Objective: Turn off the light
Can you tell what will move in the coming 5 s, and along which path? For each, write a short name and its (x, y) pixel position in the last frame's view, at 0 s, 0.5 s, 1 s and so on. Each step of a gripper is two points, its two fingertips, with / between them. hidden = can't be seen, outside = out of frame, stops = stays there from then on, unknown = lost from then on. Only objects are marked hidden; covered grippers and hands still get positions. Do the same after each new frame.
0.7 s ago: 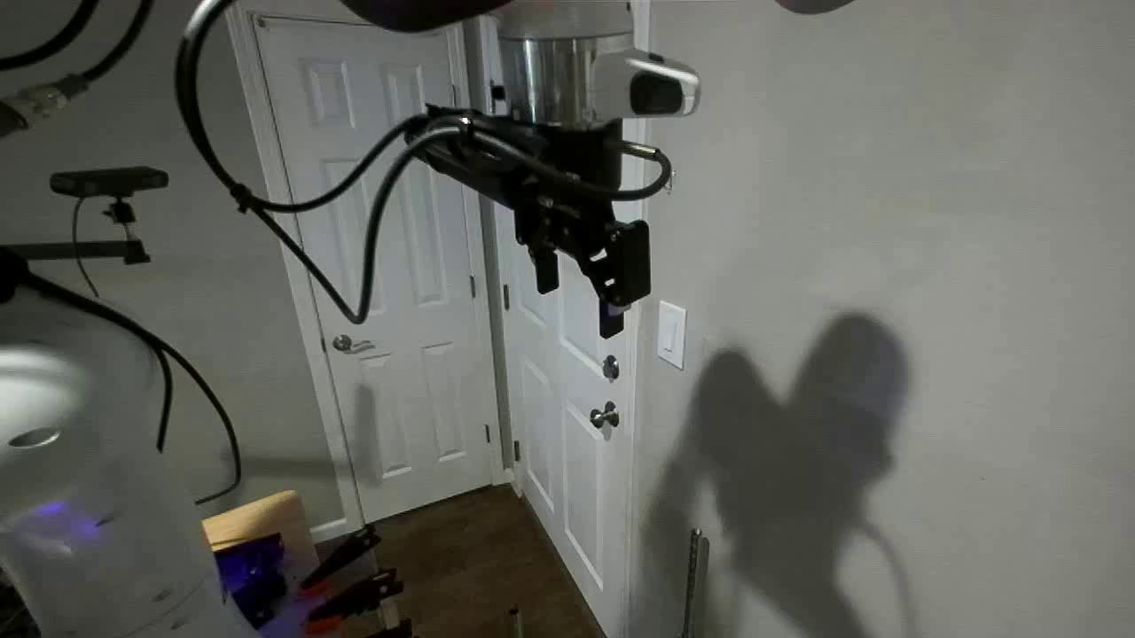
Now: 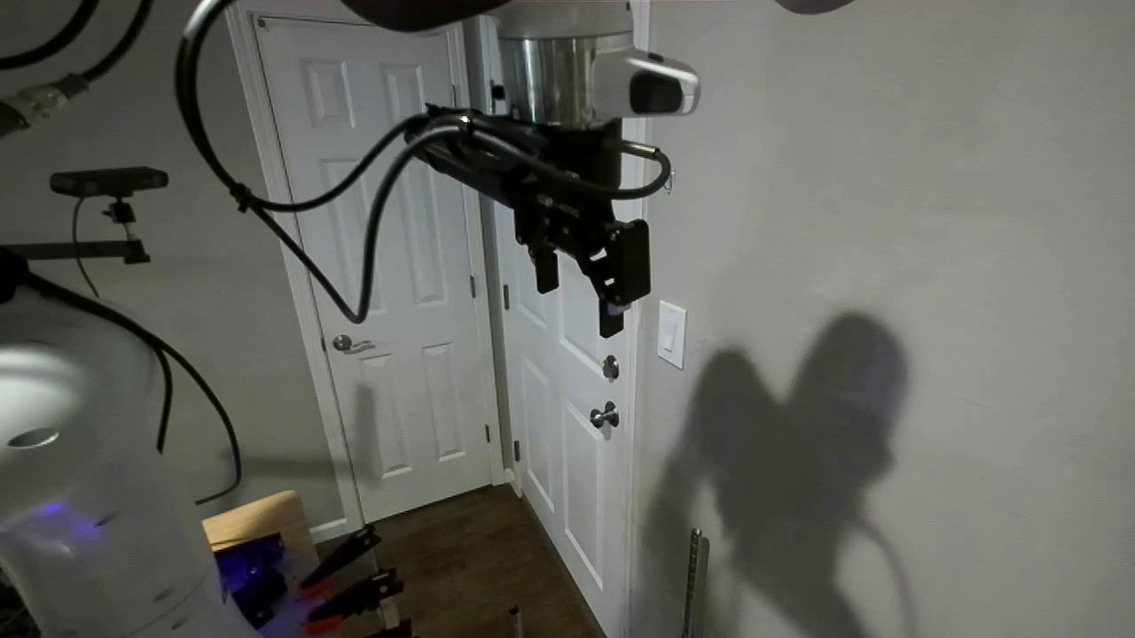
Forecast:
gripper: (608, 333)/(551, 294) (593, 334)/(539, 304) (583, 322)/(533, 304) (579, 316)/(531, 301) (584, 328)/(543, 311) (607, 332)/(575, 318) (610, 336)/(579, 320) (609, 336)/(579, 321) (597, 342)/(579, 333) (591, 351)/(589, 350) (610, 355)/(610, 355)

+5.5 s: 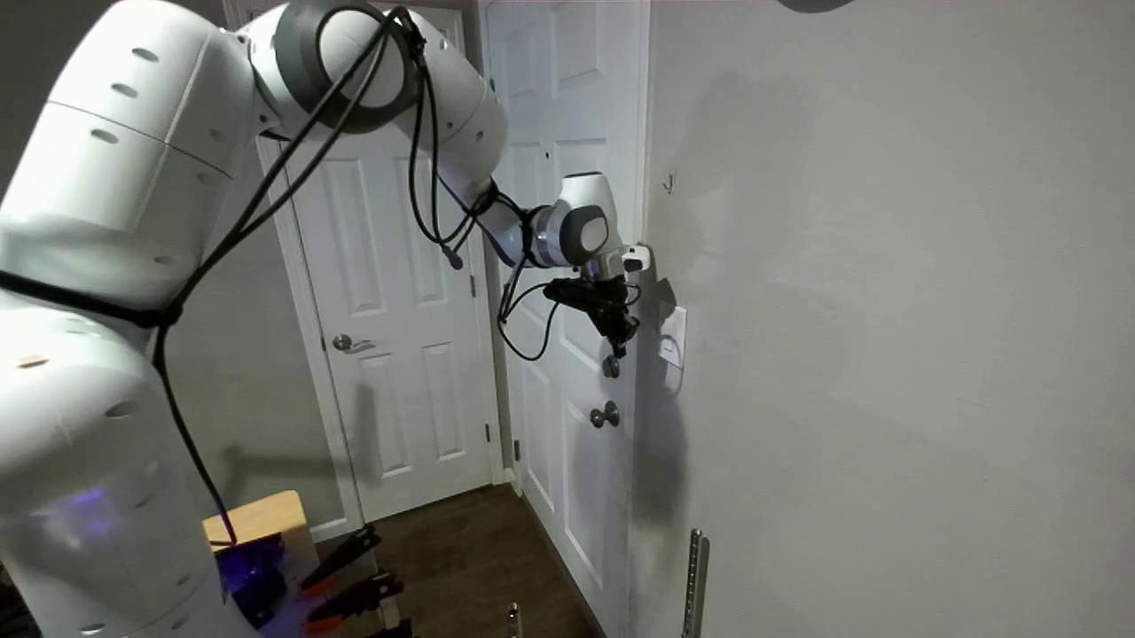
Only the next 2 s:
gripper: (621, 357)/(621, 357) (633, 356)/(632, 356) (644, 352)/(644, 352) (660, 342)/(660, 342) (664, 346)/(664, 345)

